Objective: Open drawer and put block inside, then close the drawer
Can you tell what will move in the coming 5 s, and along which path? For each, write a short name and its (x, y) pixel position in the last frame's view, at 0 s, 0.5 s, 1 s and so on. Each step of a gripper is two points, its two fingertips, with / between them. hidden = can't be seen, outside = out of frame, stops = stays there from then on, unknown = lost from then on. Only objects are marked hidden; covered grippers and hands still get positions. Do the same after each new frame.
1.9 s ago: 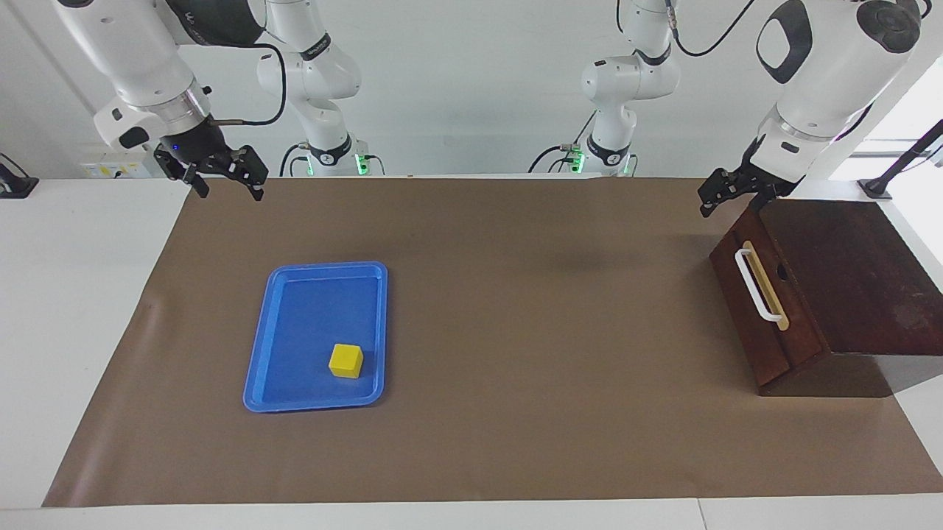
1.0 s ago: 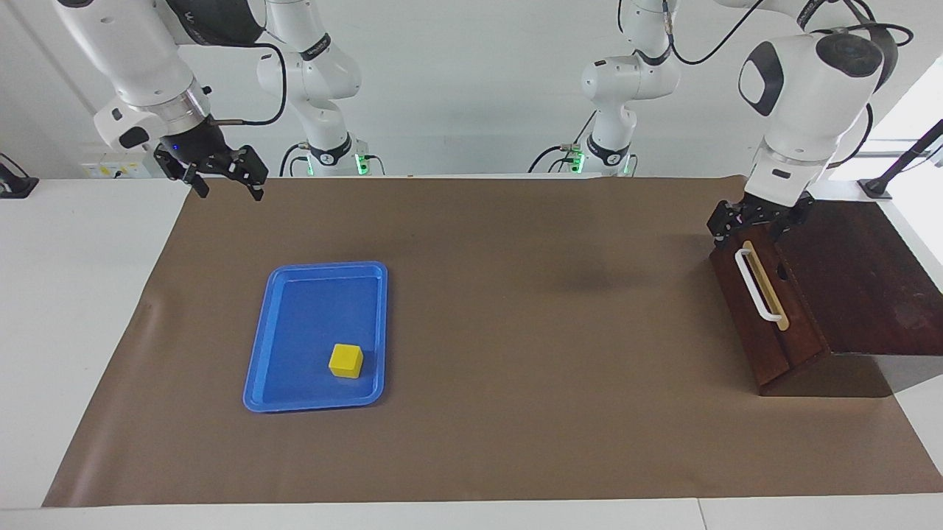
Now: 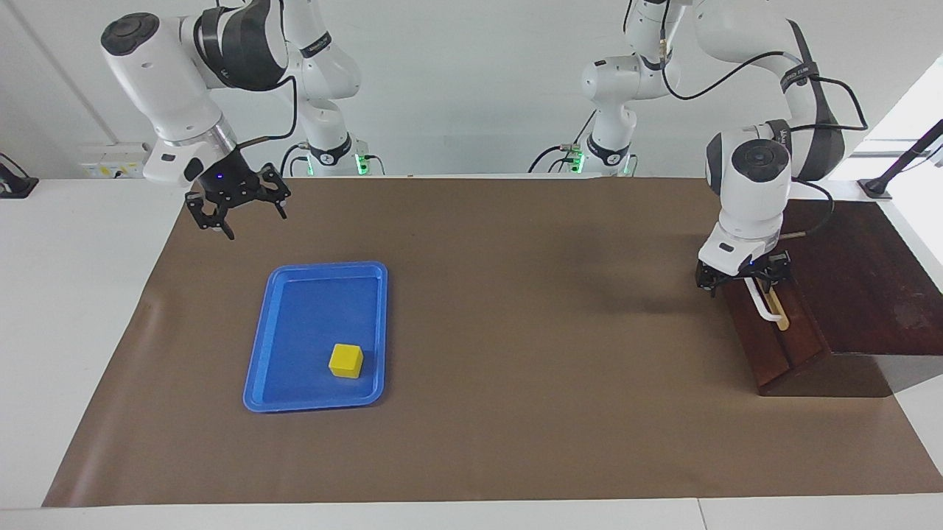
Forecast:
yellow block: (346, 361) (346, 361) (346, 361) (346, 361) (346, 360) (346, 359) (346, 359) (346, 359) (352, 351) (394, 313) (496, 253)
wooden drawer with white handle: (816, 293) (816, 293) (771, 293) (746, 293) stops
robot's left gripper: (713, 297)/(762, 293) (711, 303)/(759, 300) (665, 310)/(711, 303) (633, 308)/(677, 302) (640, 298)/(685, 289) (665, 282)/(701, 263) (689, 277)/(706, 247) (693, 253)/(690, 216) (725, 247)/(713, 210) (721, 219)/(711, 182) (731, 211)/(710, 174)
robot's right gripper: (251, 254)/(291, 225) (287, 309)/(307, 273) (309, 337)/(321, 298) (325, 362)/(332, 322) (332, 367)/(339, 328) (335, 371)/(342, 333) (334, 376)/(344, 337) (340, 374)/(349, 343) (346, 369)/(351, 346) (376, 330)/(381, 304) (499, 264)/(501, 239)

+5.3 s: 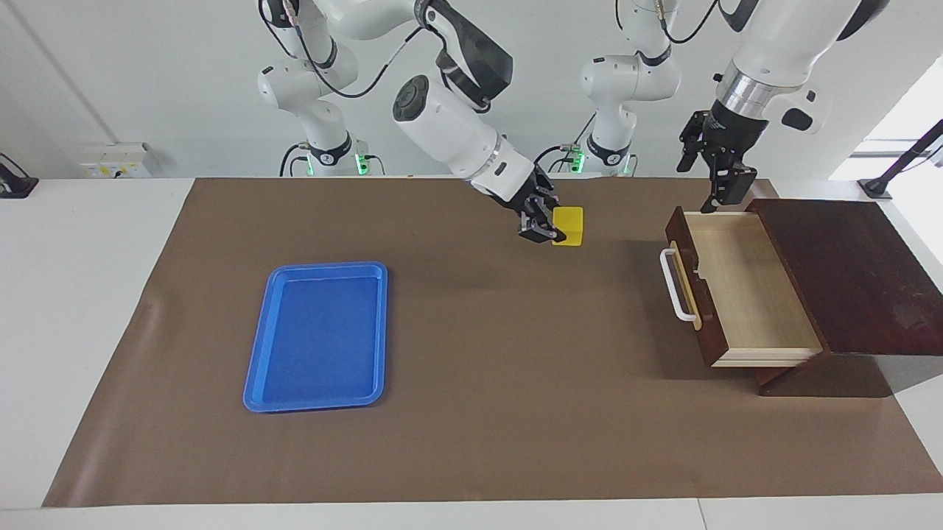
yellow block: (567, 225) (570, 225) (573, 224) (573, 224) (572, 224) (572, 225) (572, 225) (592, 224) (663, 217) (726, 235) (741, 253)
robot's left gripper: (708, 209)/(684, 172) (678, 219)/(654, 182) (624, 241)/(609, 205) (602, 237)/(591, 201) (593, 237)/(582, 202) (588, 238)/(577, 211) (586, 237)/(579, 217) (599, 236)/(589, 216) (731, 226)/(714, 205) (790, 240)/(770, 220) (759, 263)/(745, 243)
robot's right gripper: (562, 239)/(563, 216) (569, 235)/(568, 213) (570, 236)/(567, 215) (570, 236)/(567, 215) (569, 237)/(567, 216) (569, 237)/(567, 217) (569, 237)/(566, 217) (569, 240)/(569, 202) (534, 261)/(540, 220) (414, 294)/(437, 249) (305, 298)/(342, 257)

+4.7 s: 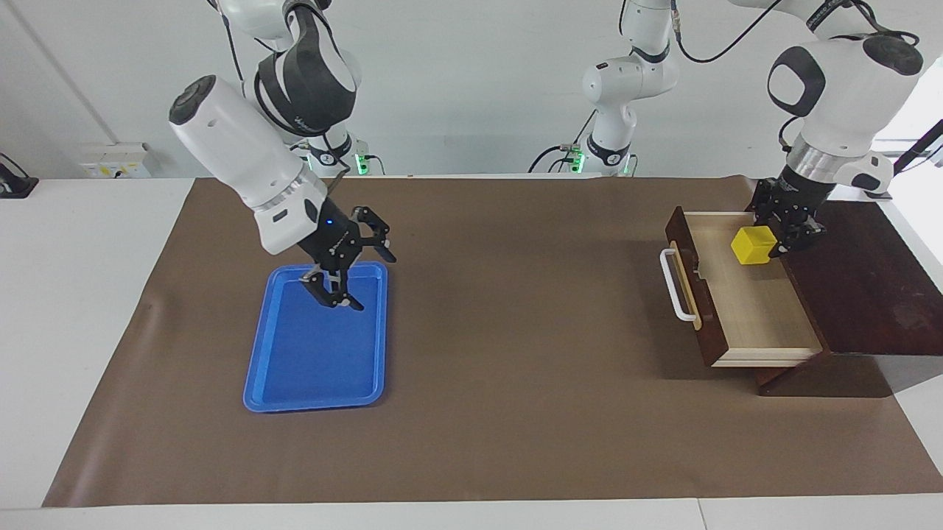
yellow block: (753, 244) (734, 258) (732, 268) (732, 268) (732, 268) (743, 268) hidden hidden hidden hidden hidden
wooden drawer with white handle: (741, 293) (741, 293) (741, 293) (741, 293) (741, 293) (755, 293) (810, 293) stops
robot's left gripper: (775, 253)/(758, 233) (750, 268)/(737, 249) (772, 264)/(745, 231) (688, 271)/(670, 237) (688, 285)/(673, 250) (714, 287)/(700, 252) (787, 284)/(766, 251) (797, 268)/(783, 233) (748, 238)/(777, 216) (739, 208)/(781, 195) (721, 196)/(767, 190)
robot's right gripper: (364, 307)/(393, 263) (268, 267)/(313, 231) (213, 187)/(270, 170) (196, 165)/(251, 162) (202, 198)/(255, 197) (204, 208)/(257, 208) stops

